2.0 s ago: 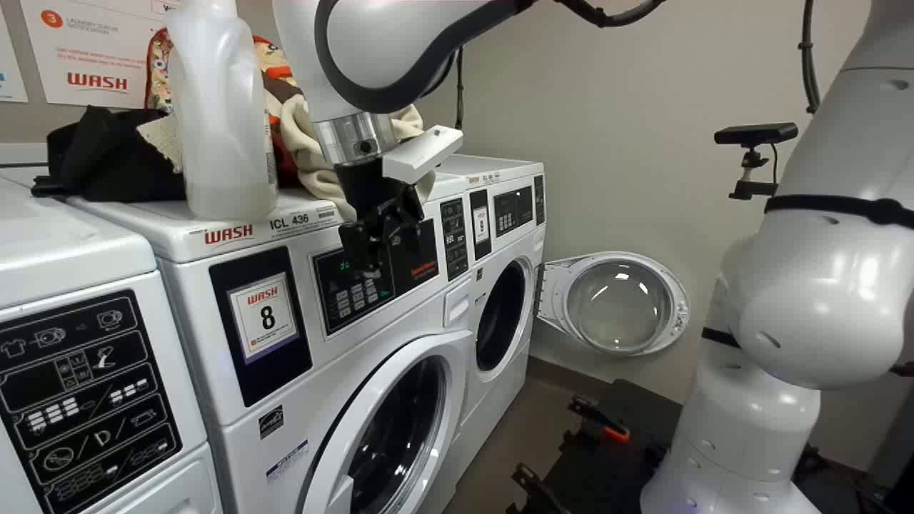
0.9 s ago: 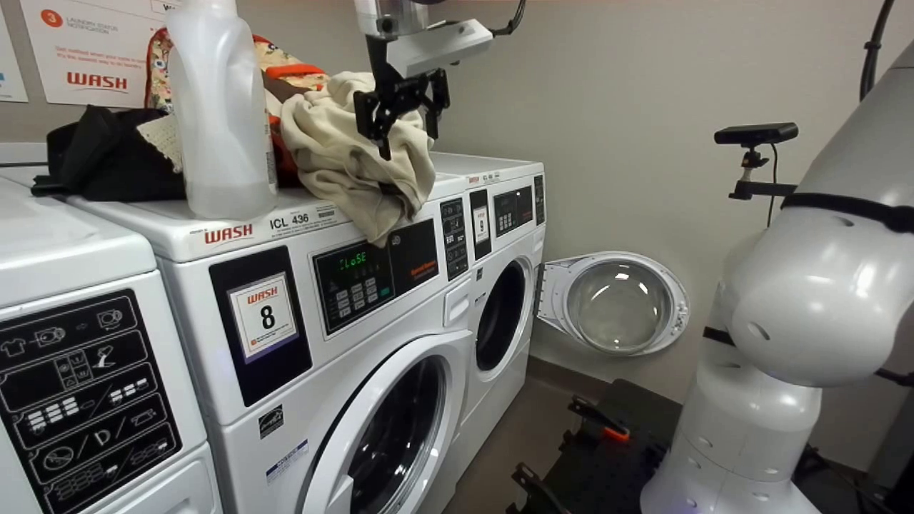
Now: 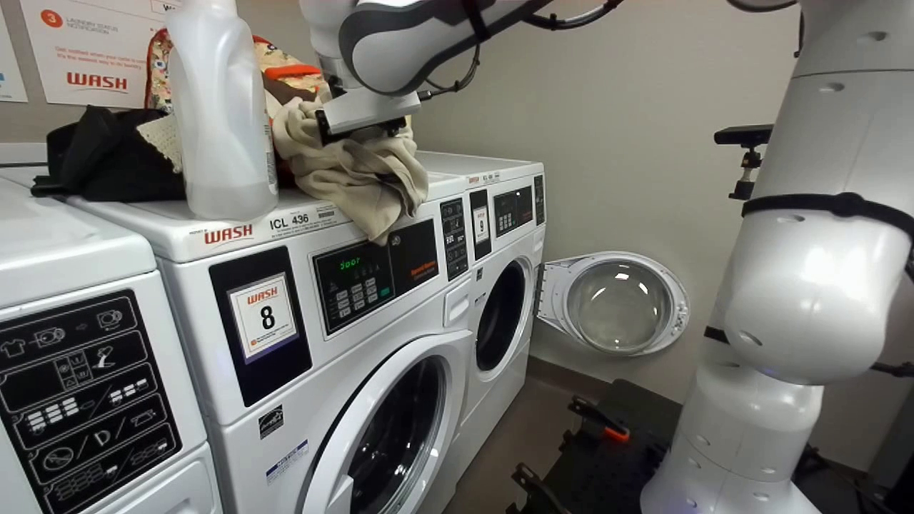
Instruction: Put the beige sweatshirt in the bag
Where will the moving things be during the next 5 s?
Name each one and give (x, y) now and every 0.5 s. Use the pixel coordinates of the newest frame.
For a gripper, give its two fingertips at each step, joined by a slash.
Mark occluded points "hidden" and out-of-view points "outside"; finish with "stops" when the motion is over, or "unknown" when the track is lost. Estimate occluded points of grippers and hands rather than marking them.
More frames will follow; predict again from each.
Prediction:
beige sweatshirt: (348, 161) (344, 165) (343, 163) (338, 153) (333, 137) (325, 89) (312, 73) (307, 59) (305, 47) (304, 40) (300, 47)
gripper: (388, 144)/(345, 155) (374, 168)/(337, 177) (363, 170)/(349, 172) (351, 150)/(341, 151) (348, 84)/(337, 82) (326, 4)/(315, 1) outside outside outside outside outside

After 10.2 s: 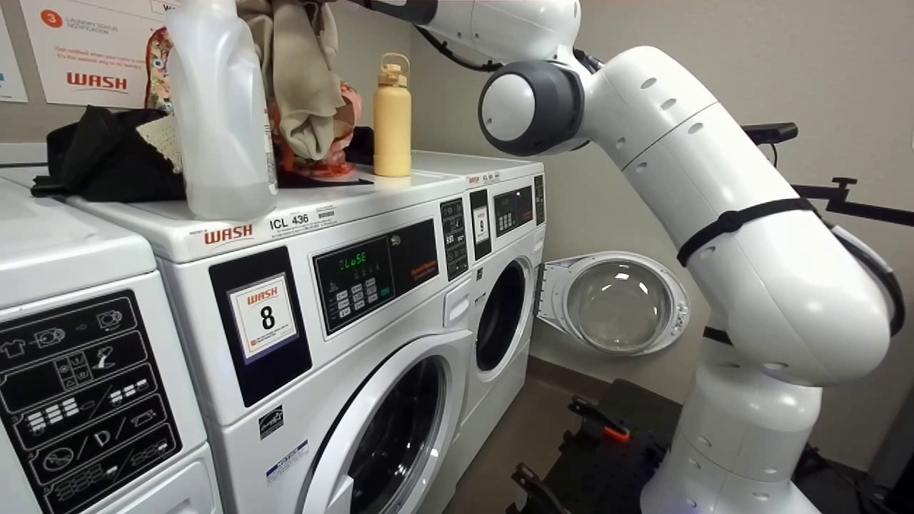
beige sweatshirt: (293, 61) (291, 61) (290, 61) (294, 70) (298, 79) stops
gripper: outside outside outside outside outside outside outside outside outside (357, 26)/(325, 7) (354, 57)/(324, 39)

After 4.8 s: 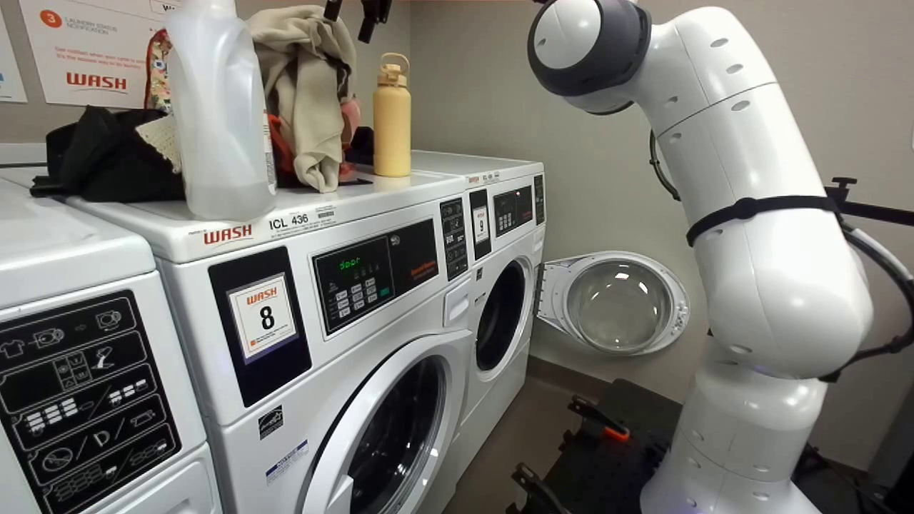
beige sweatshirt: (300, 84) (300, 85) (299, 85) (297, 76) (293, 61) (287, 53) (283, 53) (287, 54) (298, 72) (300, 76) (300, 83)
gripper: (360, 41)/(330, 20) (341, 85)/(310, 72) (335, 99)/(304, 97) (316, 98)/(302, 98) (303, 58)/(299, 58) (297, 35)/(293, 34) (308, 33)/(292, 31) outside outside outside (325, 47)/(286, 34)

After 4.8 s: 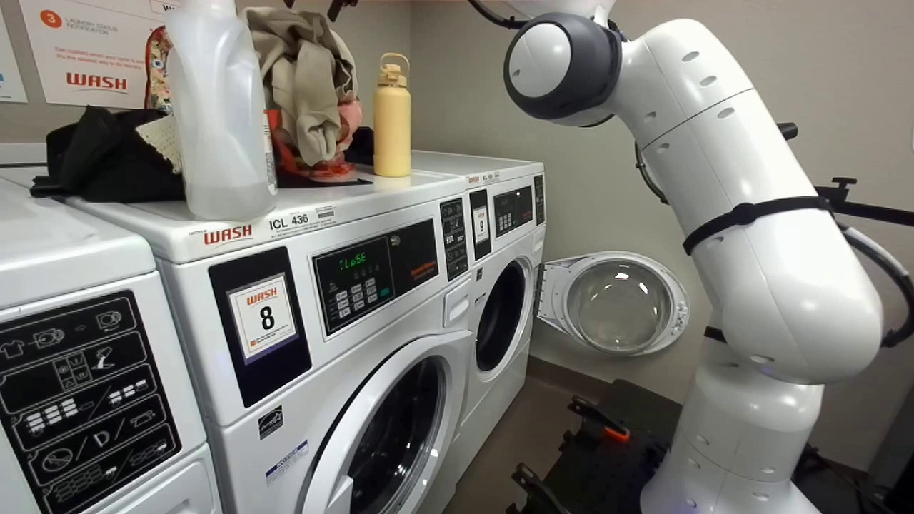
beige sweatshirt: (300, 77) (301, 92) (302, 91) (302, 90) (303, 89) (298, 71) (291, 54) (282, 48) stops
gripper: (328, 18)/(289, 5) (326, 76)/(287, 64) (337, 94)/(301, 85) (332, 109)/(296, 104) (319, 114)/(301, 114) (304, 87)/(300, 87) (299, 51)/(296, 50) (307, 37)/(303, 36) (292, 19)/(288, 18) (269, 15)/(265, 14) (267, 23)/(246, 13)

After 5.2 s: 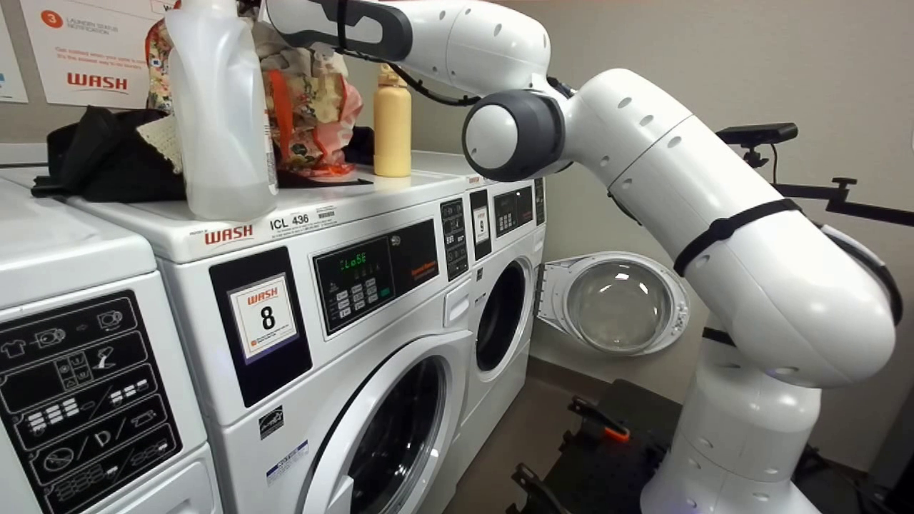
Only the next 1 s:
gripper: (274, 21)/(243, 6) outside outside

